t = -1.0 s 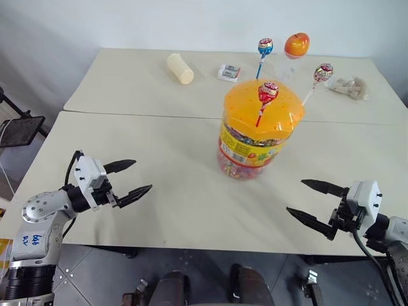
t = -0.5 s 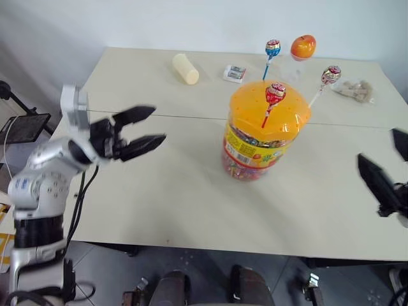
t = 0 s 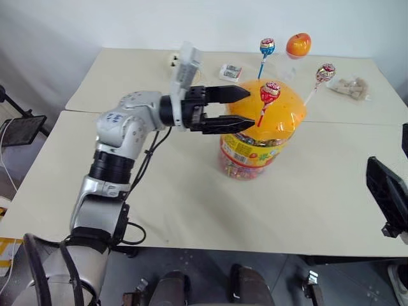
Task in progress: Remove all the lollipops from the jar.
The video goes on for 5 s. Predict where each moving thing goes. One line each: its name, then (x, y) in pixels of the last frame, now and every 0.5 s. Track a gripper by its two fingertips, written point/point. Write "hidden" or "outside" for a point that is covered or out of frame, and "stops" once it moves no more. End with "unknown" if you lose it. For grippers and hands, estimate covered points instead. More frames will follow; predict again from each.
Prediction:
red lollipop: (267, 101) (272, 85) (272, 62) (133, 126) (110, 185) (108, 187) stops
pink lollipop with white stick: (321, 81) (327, 83) (330, 84) (314, 80) (318, 82) (317, 82) (327, 73) (336, 64) (399, 43) (342, 200) (331, 208)
blue lollipop: (265, 55) hidden hidden (259, 55) (264, 57) (262, 57) stops
left gripper: (251, 94)/(256, 122) (269, 83)/(273, 99) (279, 73)/(281, 76) (136, 131)/(137, 133) (111, 189)/(113, 191) (118, 110)/(128, 130) (139, 101)/(148, 123) (160, 92)/(168, 117) (182, 91)/(186, 118) (203, 150)/(200, 185) (178, 115)/(182, 142)
right gripper: (404, 124)/(369, 157) (384, 140)/(349, 179) (382, 150)/(347, 191) (310, 155)/(298, 212) (284, 178)/(282, 225) (350, 114)/(326, 135) (342, 95)/(325, 108) (335, 75)/(324, 81) (385, 45)/(379, 47) (339, 201)/(336, 203) (349, 109)/(333, 126)

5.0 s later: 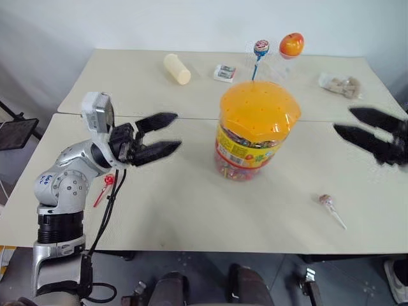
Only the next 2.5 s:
pink lollipop with white stick: (331, 208) (340, 208) (335, 206) (336, 207) (334, 206) (337, 208)
blue lollipop: (259, 57) (263, 54) (255, 54) (285, 4) (373, 173) (376, 200)
left gripper: (178, 115)/(182, 142) (172, 96)/(183, 111) (171, 89)/(182, 102) (174, 82)/(180, 101) (201, 153)/(200, 188) (198, 156)/(197, 189)
right gripper: (349, 109)/(333, 126) (266, 53)/(247, 61) (251, 56)/(247, 59) outside (368, 171)/(367, 173) (377, 191)/(363, 196)

